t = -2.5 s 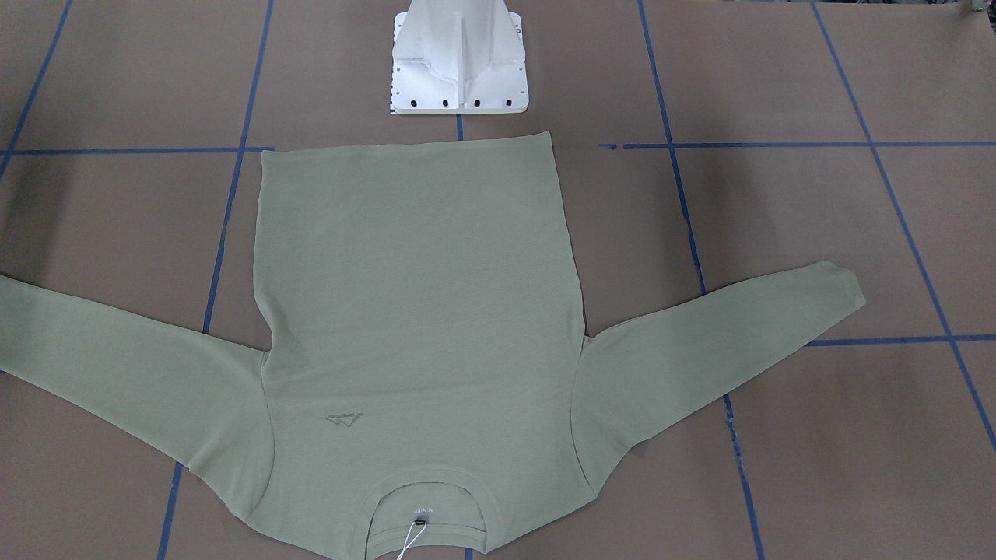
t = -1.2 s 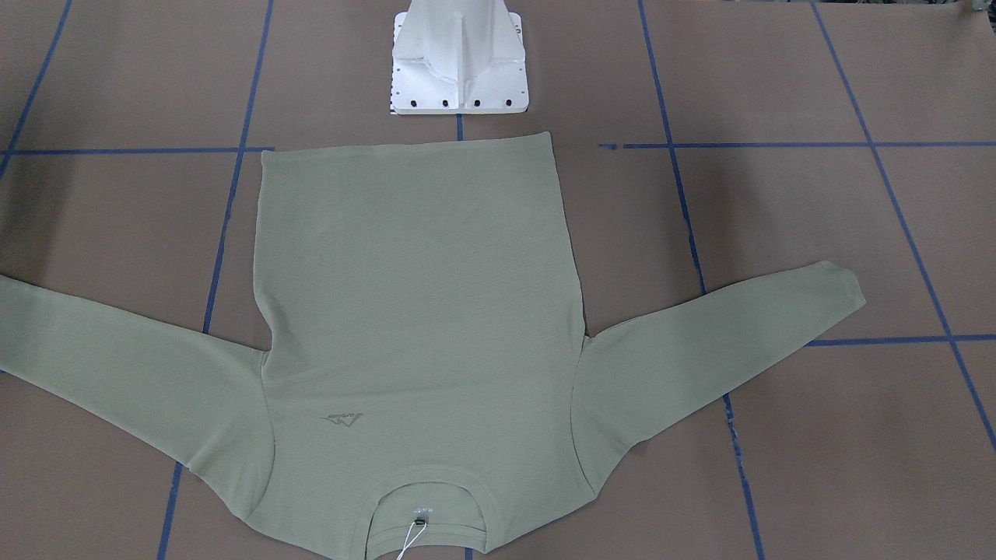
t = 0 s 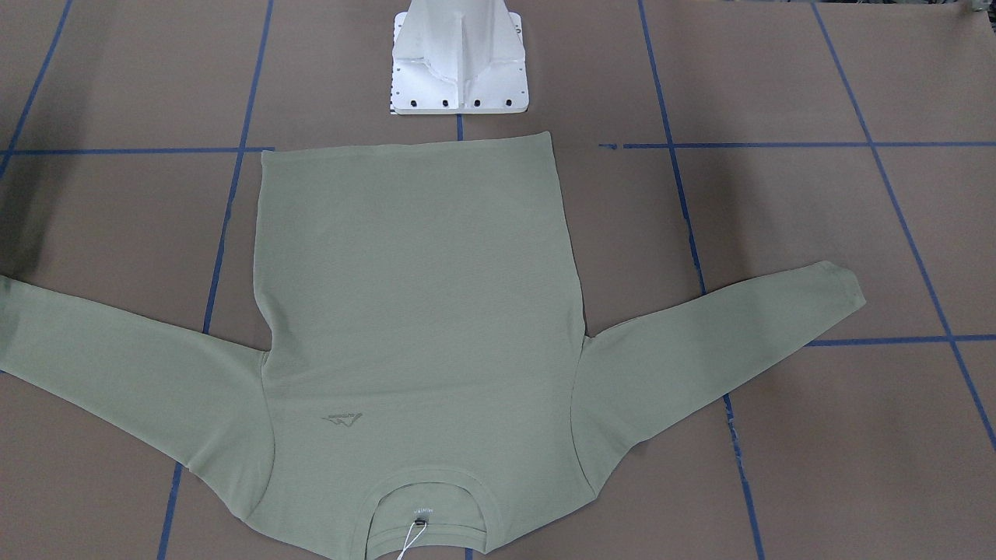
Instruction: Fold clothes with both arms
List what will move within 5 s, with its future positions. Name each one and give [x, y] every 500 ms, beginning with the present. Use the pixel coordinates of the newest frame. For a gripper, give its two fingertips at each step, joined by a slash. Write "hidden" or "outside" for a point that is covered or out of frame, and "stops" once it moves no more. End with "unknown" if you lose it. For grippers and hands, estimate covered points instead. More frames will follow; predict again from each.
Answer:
olive green long-sleeve shirt: [417, 359] [417, 359] [417, 359] [417, 359] [417, 359] [417, 359] [428, 359] [450, 358] [466, 357] stops
robot's right gripper: outside outside outside outside outside outside [51, 354]/[49, 354] [273, 385]/[271, 385] [511, 345]/[509, 346] [571, 304]/[569, 305] [609, 289]/[587, 302]

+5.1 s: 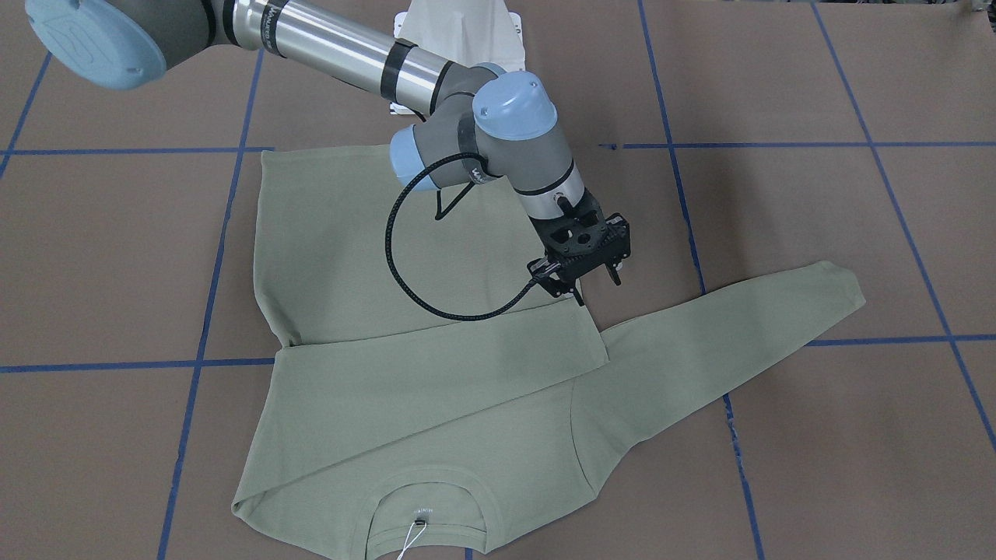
olive green long-sleeve shirt: [472, 355] [472, 355] [472, 355] [472, 355] [472, 355] [471, 355] [469, 355] [468, 355] [460, 356] [447, 357] [436, 355]
robot's left gripper: outside outside/[994, 257] [919, 262]/[876, 266] [865, 268]/[826, 278] [864, 274]/[824, 286] [865, 276]/[827, 288] [845, 284]/[831, 288] [823, 280]/[823, 280] [762, 300]/[762, 300] [644, 333]/[643, 333] [450, 333]/[449, 334]
robot's right gripper: [614, 286]/[586, 302] [609, 271]/[551, 292] [429, 282]/[361, 288] [250, 298]/[175, 306] [213, 298]/[138, 307] [212, 293]/[137, 302] [207, 291]/[132, 300] [194, 285]/[120, 294] [138, 266]/[63, 276] [83, 250]/[9, 260] [63, 247]/outside

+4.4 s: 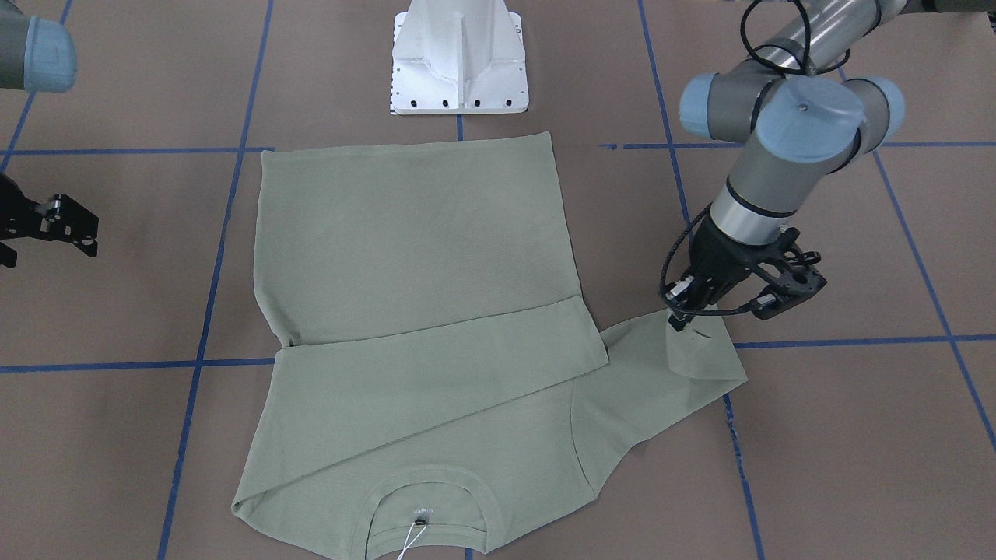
olive green long-sleeve shirt: [450, 358] [438, 356] [427, 354] [420, 352] stops
robot's left gripper: [676, 326]/[675, 327] [492, 345]/[491, 345] [348, 298]/[347, 299] [321, 299]/[320, 300] [258, 266]/[256, 267] [286, 268]/[235, 274] [374, 271]/[315, 273] [510, 222]/[452, 215] [579, 182]/[523, 172] [590, 176]/[536, 167] [590, 174]/[535, 165]
robot's right gripper: [93, 252]/[19, 262] [65, 248]/outside [62, 249]/outside [62, 250]/outside [64, 252]/outside [67, 253]/outside [99, 259]/[30, 264] [192, 232]/[135, 234] [266, 177]/[216, 179] [294, 159]/[247, 161] [294, 156]/[250, 158]

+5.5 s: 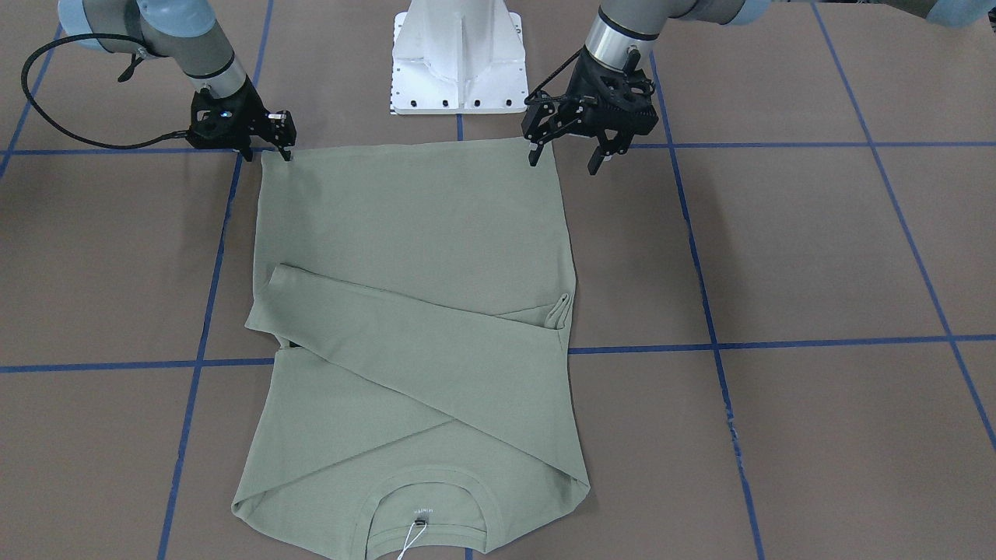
olive green long-sleeve shirt: [414, 348] [414, 348] [414, 348] [414, 348] [414, 348] [414, 348] [417, 336] [420, 320] [422, 299] [425, 277] [427, 265]
robot's left gripper: [588, 173]/[534, 164] [588, 174]/[534, 165] [581, 170]/[529, 164] [563, 133]/[518, 135] [566, 130]/[525, 135] [569, 137]/[528, 143] [567, 141]/[532, 147] [559, 146]/[539, 149] [545, 145]/[544, 145] [546, 121]/[545, 121] [554, 58]/[552, 58]
robot's right gripper: [289, 159]/[253, 160] [277, 161]/[264, 161] [277, 157]/[275, 157] [279, 153]/[278, 153] [281, 153]/[280, 153] [280, 155]/[279, 155] [279, 155]/[278, 155] [278, 156]/[277, 156] [278, 156]/[276, 156] [278, 142]/[277, 142] [274, 69]/[273, 70]

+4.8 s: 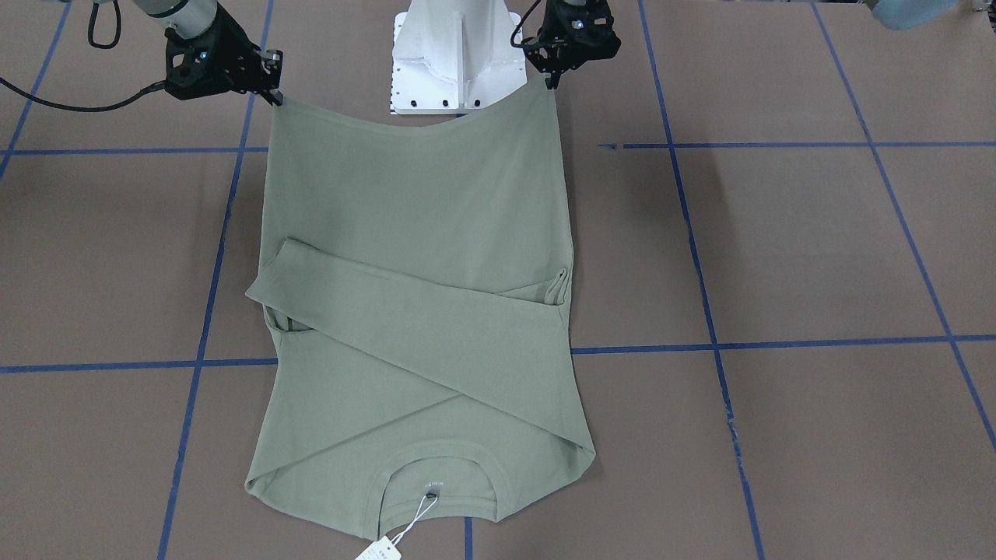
olive green long-sleeve shirt: [426, 264] [427, 265] [428, 270] [431, 315] [431, 329] [429, 337] stops
robot's left gripper: [551, 87]/[550, 87] [561, 39]/[560, 39] [572, 75]/[570, 76] [594, 156]/[593, 156] [612, 243]/[610, 243] [619, 331]/[617, 331] [630, 349]/[629, 350] [628, 358]/[627, 358] [616, 383]/[615, 383] [637, 382]/[604, 391] [657, 346]/[597, 358]
robot's right gripper: [280, 103]/[279, 103] [271, 46]/[269, 47] [274, 98]/[272, 98] [260, 188]/[258, 189] [274, 298]/[272, 298] [264, 353]/[262, 353] [232, 382]/[230, 381] [246, 399]/[244, 399] [262, 413]/[259, 412] [275, 416]/[235, 409] [291, 355]/[236, 350]

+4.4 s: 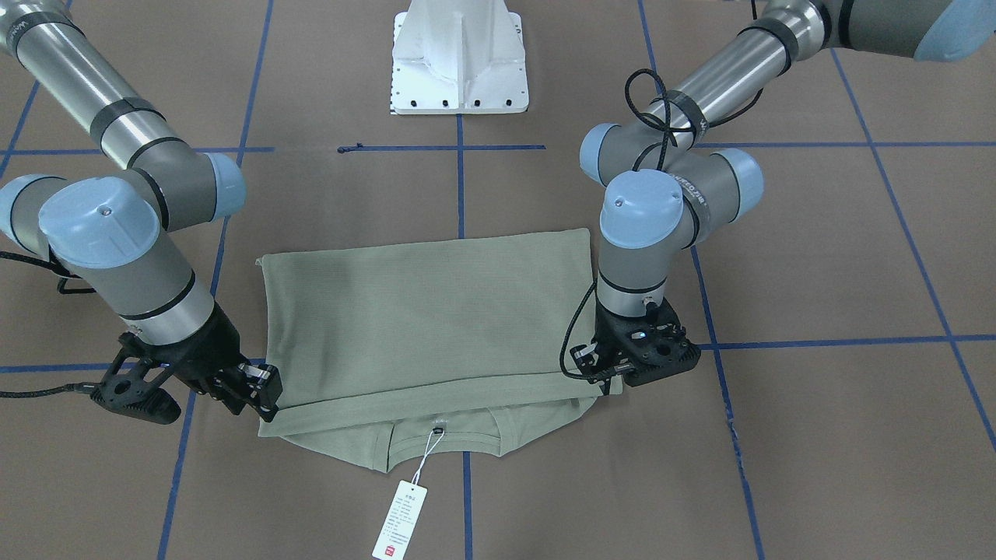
olive green long-sleeve shirt: [426, 342] [426, 342] [426, 342] [426, 342] [422, 337] [398, 305] [373, 273] [357, 239] [350, 226] stops
robot's left gripper: [627, 383]/[607, 389] [658, 359]/[599, 372] [651, 318]/[589, 328] [652, 310]/[590, 319] [653, 309]/[592, 317] [653, 309]/[591, 316] [653, 309]/[592, 317] [652, 307]/[591, 315] [609, 276]/[552, 282] [533, 200]/[487, 211] [528, 194]/[486, 209]
robot's right gripper: [271, 417]/[244, 411] [292, 376]/[236, 370] [281, 294]/[229, 291] [301, 268]/[250, 266] [296, 264]/[276, 263] [282, 243]/[279, 243] [285, 132]/[281, 133] [296, 71]/[281, 75] [296, 80]/[253, 92] [290, 115]/[241, 128] [290, 130]/[240, 142]

